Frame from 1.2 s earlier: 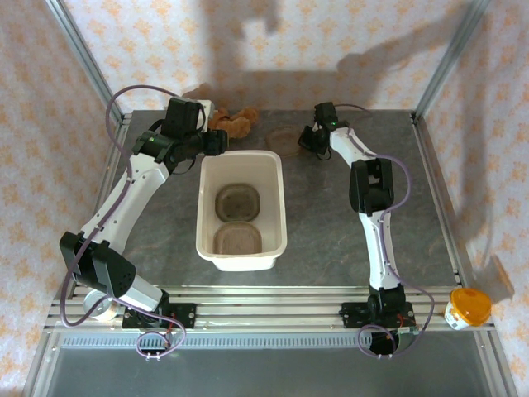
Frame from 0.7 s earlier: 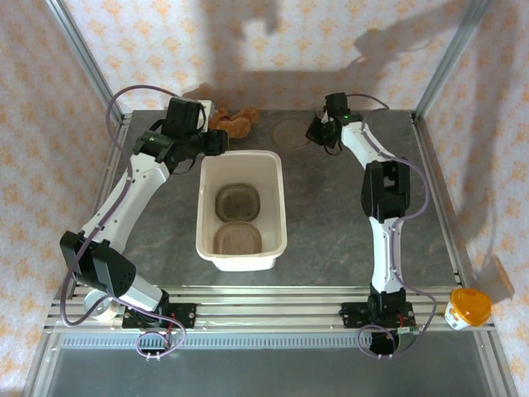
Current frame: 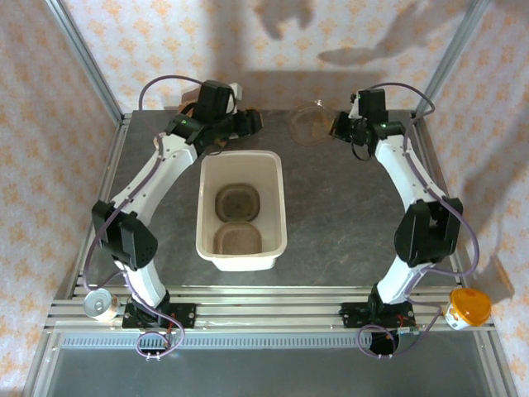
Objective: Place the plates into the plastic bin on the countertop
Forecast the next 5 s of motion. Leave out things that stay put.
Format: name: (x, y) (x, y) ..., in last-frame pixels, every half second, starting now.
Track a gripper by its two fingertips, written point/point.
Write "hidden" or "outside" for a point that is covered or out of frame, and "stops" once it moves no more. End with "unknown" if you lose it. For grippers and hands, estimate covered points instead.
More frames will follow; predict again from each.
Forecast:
translucent pinkish plate: (312, 125) (306, 131) (303, 130) (303, 129) (299, 136) (268, 138) (241, 166) (237, 200) (236, 223) (235, 235) (236, 241)
robot's left gripper: (242, 124)/(257, 121) (272, 132)/(285, 126) (279, 132)/(286, 129) (281, 130)/(282, 129) (279, 132)/(279, 132) (248, 127)/(248, 127) (221, 150)/(221, 150) (230, 179)/(230, 179) (240, 205)/(240, 205) (243, 219)/(243, 219) (243, 228)/(243, 228)
robot's right gripper: (334, 128)/(334, 128) (330, 134)/(330, 134) (327, 133)/(327, 133) (327, 133)/(328, 133) (323, 131)/(335, 136) (338, 130)/(353, 137) (335, 136)/(349, 143) (334, 141)/(349, 147) (335, 143)/(350, 150) stops

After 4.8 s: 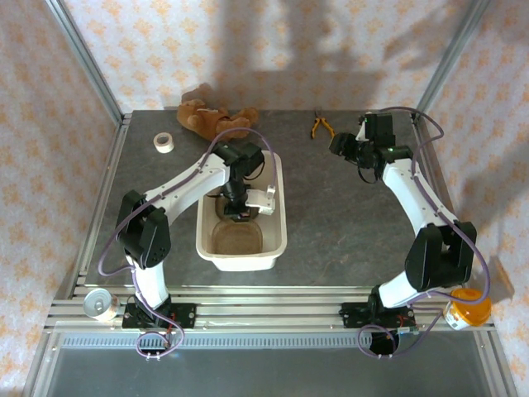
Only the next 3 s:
robot's left gripper: (244, 222)/(244, 222) (242, 230)/(242, 230) (245, 216)/(245, 227) (244, 180)/(252, 203) (165, 138)/(200, 142) (151, 182)/(181, 178) (150, 195)/(179, 190)
robot's right gripper: (335, 145)/(349, 152) (334, 146)/(349, 153) (334, 149)/(349, 156) (334, 149)/(349, 156) (355, 149)/(383, 159) (373, 185)/(400, 196) (360, 188)/(388, 196)

